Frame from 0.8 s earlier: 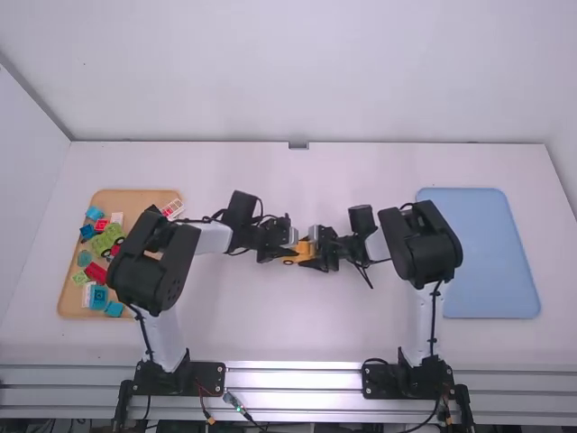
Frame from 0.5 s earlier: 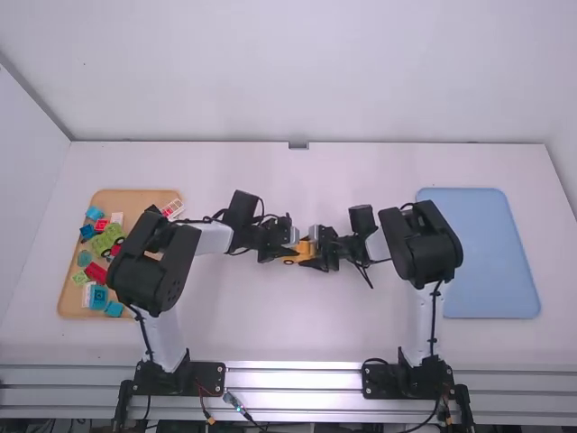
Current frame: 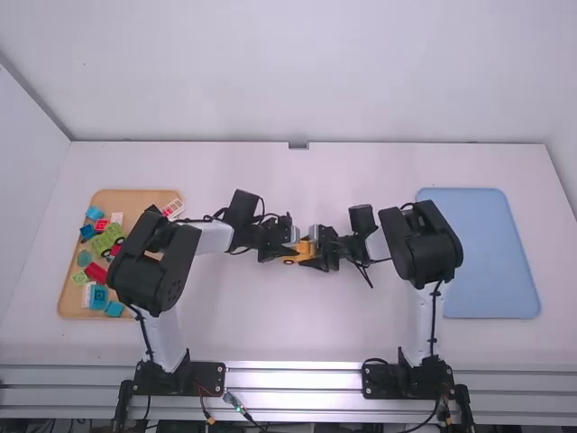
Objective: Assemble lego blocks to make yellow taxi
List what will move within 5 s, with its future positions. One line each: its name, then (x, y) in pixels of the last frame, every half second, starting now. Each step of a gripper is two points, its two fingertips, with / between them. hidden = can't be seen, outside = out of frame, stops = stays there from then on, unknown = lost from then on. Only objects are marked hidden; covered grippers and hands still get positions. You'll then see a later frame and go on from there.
yellow toy taxi: (298, 251) (298, 251) (295, 251) (297, 248) (327, 228) (426, 215) (450, 229) (452, 237) hidden hidden (453, 238)
robot's left gripper: (298, 244)/(298, 253) (298, 242)/(298, 254) (297, 239)/(297, 255) (266, 196)/(273, 232) (218, 183)/(240, 206) (212, 180)/(236, 203) (208, 178)/(235, 197) (198, 191)/(228, 202) (201, 153)/(233, 171) (210, 150)/(239, 168) (190, 178)/(211, 184)
robot's right gripper: (299, 262)/(299, 243) (298, 262)/(299, 243) (297, 264)/(297, 244) (296, 263)/(297, 243) (316, 229)/(324, 213) (420, 214)/(440, 210) (442, 230)/(469, 232) (437, 217)/(476, 219) (402, 186)/(445, 174) (402, 179)/(443, 170) (412, 212)/(436, 211)

